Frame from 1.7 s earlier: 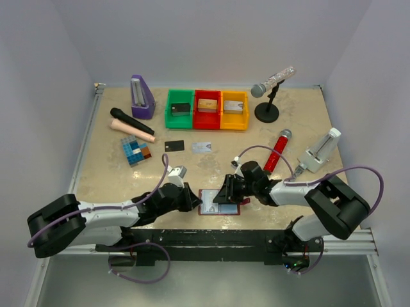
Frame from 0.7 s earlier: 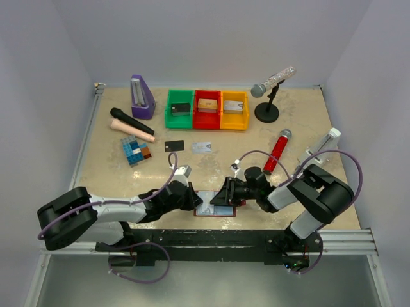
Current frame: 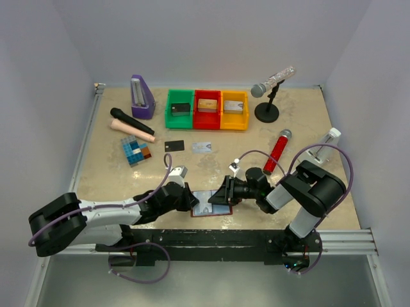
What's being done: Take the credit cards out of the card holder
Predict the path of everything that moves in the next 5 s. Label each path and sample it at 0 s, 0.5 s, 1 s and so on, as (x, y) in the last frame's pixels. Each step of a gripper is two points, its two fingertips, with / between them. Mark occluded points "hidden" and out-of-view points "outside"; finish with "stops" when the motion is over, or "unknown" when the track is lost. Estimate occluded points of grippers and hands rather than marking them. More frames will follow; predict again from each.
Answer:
silver credit card: (202, 203) (204, 203) (207, 203) (208, 202) (211, 203) (213, 204) (213, 204) (214, 203) (214, 203) (216, 203) (218, 203)
robot's right gripper: (208, 201)/(211, 202) (208, 202)/(211, 203) (207, 201)/(209, 202) (205, 201)/(207, 202) (209, 203)/(212, 204) (212, 205)/(214, 205) (213, 204)/(214, 205) (213, 204)/(213, 204) (213, 204)/(213, 204) (214, 204)/(214, 204) (218, 205)/(218, 205)

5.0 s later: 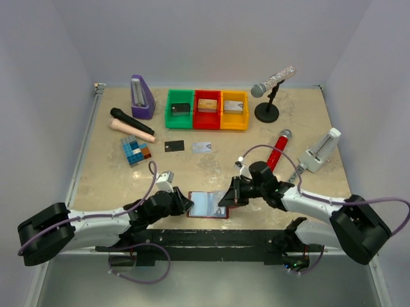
silver credit card: (218, 203) (220, 191) (215, 196) (214, 198) (212, 202) (209, 204) (198, 182) (193, 171) (193, 170) (195, 174) (200, 186)
robot's left gripper: (190, 203)/(193, 202) (195, 190)/(202, 190) (207, 196)/(211, 198) (199, 190)/(202, 193) (203, 196)/(207, 199) (208, 200)/(208, 200) (189, 174)/(189, 174) (186, 167)/(186, 167) (189, 168)/(189, 168) (189, 169)/(189, 169) (185, 175)/(185, 181)
robot's right gripper: (219, 204)/(219, 204) (220, 194)/(220, 194) (214, 202)/(214, 202) (215, 200)/(215, 200) (213, 205)/(213, 205) (211, 209)/(211, 209) (215, 192)/(218, 185) (206, 184)/(210, 181) (202, 179)/(204, 177) (200, 179)/(200, 179) (209, 191)/(209, 191)

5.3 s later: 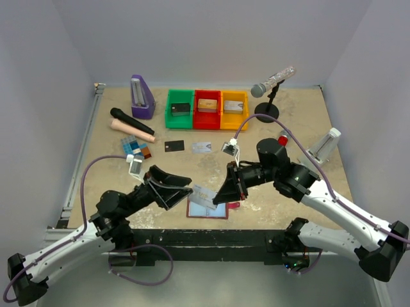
silver credit card: (204, 196) (206, 202) (207, 204) (206, 195) (205, 173) (204, 153) (203, 157) (204, 159) stops
robot's left gripper: (191, 180)/(192, 188) (200, 194)/(200, 199) (200, 197)/(200, 202) (200, 196)/(200, 196) (197, 163)/(197, 163) (203, 153)/(203, 153) (201, 156)/(201, 156) (200, 158)/(201, 158) (195, 160)/(199, 157) (178, 153)/(186, 148) (170, 184)/(181, 179)
robot's right gripper: (213, 201)/(213, 201) (216, 206)/(216, 206) (217, 208)/(217, 208) (216, 212)/(219, 201) (231, 200)/(243, 188) (226, 201)/(240, 192) (225, 202)/(238, 192) (224, 201)/(238, 192) (224, 201)/(238, 192) (228, 197)/(246, 191) (230, 204)/(244, 202)

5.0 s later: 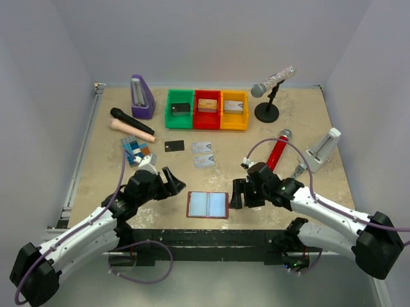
robot's left gripper: (171, 189)/(184, 184) (176, 200)/(189, 192) (179, 198)/(190, 190) (191, 201)/(201, 199) (189, 205)/(199, 203) (188, 206)/(199, 204) (192, 207)/(202, 205) (195, 205)/(203, 204) (200, 204)/(209, 204) (201, 204)/(212, 204) (206, 201)/(217, 203)
robot's right gripper: (230, 205)/(244, 204) (232, 208)/(239, 207) (234, 206)/(234, 206) (233, 206)/(233, 206) (232, 207)/(232, 207) stops

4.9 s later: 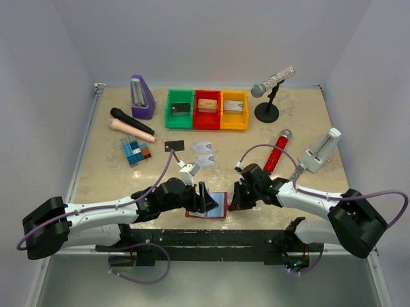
robot's left gripper: (207, 202)/(218, 204) (202, 202)/(214, 204) (190, 205)/(205, 205) (189, 205)/(203, 206) (197, 205)/(210, 206) (202, 204)/(215, 205) (205, 205)/(217, 207) (195, 201)/(208, 201) (184, 196)/(197, 195) (197, 193)/(201, 193) (197, 199)/(197, 199)
robot's right gripper: (231, 209)/(231, 209) (231, 209)/(231, 209) (231, 209)/(231, 209) (231, 209)/(231, 209) (230, 209)/(230, 209) (230, 209)/(230, 209) (230, 209)/(230, 209) (231, 209)/(231, 209) (234, 203)/(244, 203) (219, 199)/(222, 198) (208, 206)/(212, 207)

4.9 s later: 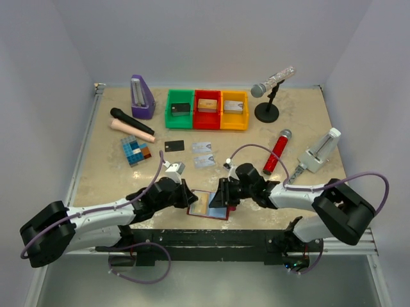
robot's left gripper: (198, 198)/(198, 198) (193, 203)/(193, 203) stops
robot's right gripper: (209, 206)/(213, 206) (205, 207)/(209, 208) (203, 206)/(207, 206) (205, 204)/(209, 204) (201, 202)/(205, 202) (201, 204)/(205, 204) (202, 205)/(206, 205) (202, 205)/(206, 205) (202, 205)/(207, 205) (201, 205)/(205, 206) (200, 201)/(204, 202)

